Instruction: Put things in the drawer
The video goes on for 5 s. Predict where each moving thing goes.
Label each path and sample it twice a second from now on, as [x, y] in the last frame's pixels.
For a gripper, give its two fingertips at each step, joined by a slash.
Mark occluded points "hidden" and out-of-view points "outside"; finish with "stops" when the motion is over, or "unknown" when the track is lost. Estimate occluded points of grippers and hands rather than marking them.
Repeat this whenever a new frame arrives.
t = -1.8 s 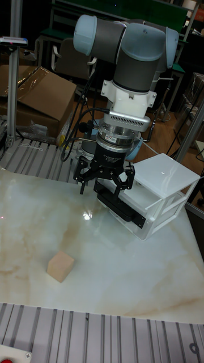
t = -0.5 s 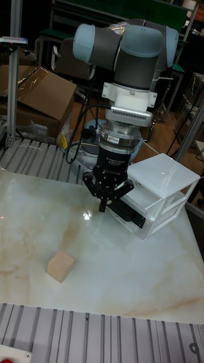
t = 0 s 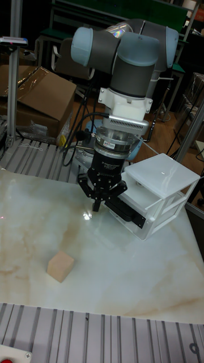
black two-finger gripper: [94, 211]/[97, 211] [92, 212]/[94, 212] [93, 215]/[96, 215] [93, 216]/[96, 217] [93, 216]/[96, 217] [93, 216]/[96, 216] [90, 216]/[92, 216] [86, 215]/[89, 215] [80, 214]/[87, 214] [73, 225]/[83, 223] [65, 236]/[79, 232]

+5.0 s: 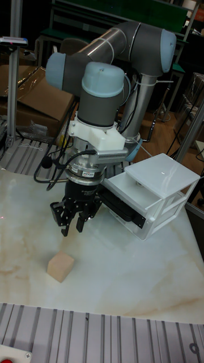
black two-finger gripper: [65, 236]/[79, 232] [64, 241]/[71, 239] [64, 245]/[67, 244] [64, 249]/[66, 248] [65, 251]/[68, 250] [63, 256]/[71, 251] [58, 262]/[74, 251] [55, 267]/[73, 254] [54, 270]/[73, 256] stops

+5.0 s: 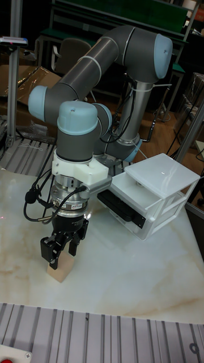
black two-finger gripper: [54, 269]/[72, 255] [55, 271]/[73, 257] [55, 272]/[73, 258] [55, 272]/[73, 258] [55, 272]/[73, 259] [56, 272]/[73, 260] [56, 272]/[73, 259] [55, 270]/[73, 257] [54, 268]/[72, 255] [52, 266]/[70, 254] [51, 265]/[69, 254]

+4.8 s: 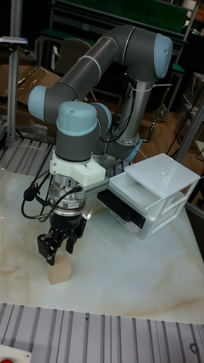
wooden cube: [59, 270] [60, 269] [60, 269] [60, 269] [61, 269] [62, 269] [62, 269] [62, 269] [63, 266] [66, 260] [68, 254]
black two-finger gripper: [51, 265]/[69, 253] [51, 266]/[69, 255] [50, 267]/[69, 257] [50, 268]/[69, 259] [52, 268]/[73, 258] [54, 268]/[77, 258] [53, 270]/[77, 261] [53, 273]/[77, 264] [54, 272]/[78, 264] [56, 266]/[80, 260] [58, 259]/[81, 256]

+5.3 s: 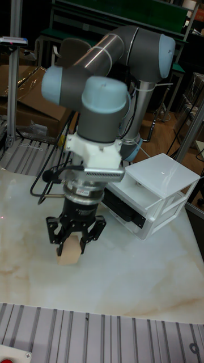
wooden cube: [69, 250] [82, 227] [89, 218] [96, 209] [105, 198] [116, 185] [124, 182] [132, 181] [139, 181] [138, 184] [137, 187]
black two-finger gripper: [59, 256]/[82, 254] [73, 231]/[96, 230] [81, 222]/[103, 218] [89, 213]/[110, 207] [99, 201]/[119, 196] [110, 187]/[130, 185] [119, 184]/[138, 182] [128, 184]/[145, 182] [135, 184]/[151, 181] [134, 187]/[150, 184] [133, 190]/[149, 187]

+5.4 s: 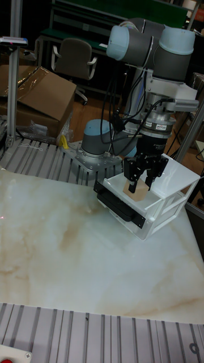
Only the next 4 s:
wooden cube: [136, 189] [135, 188] [135, 187] [134, 186] [135, 189] [136, 193] [137, 196] stops
black two-finger gripper: [132, 192]/[148, 190] [131, 191]/[147, 189] [131, 190]/[146, 188] [130, 189]/[146, 187] [130, 189]/[146, 186] [130, 188]/[145, 185] [130, 188]/[145, 185] [127, 188]/[140, 185] [125, 188]/[135, 186]

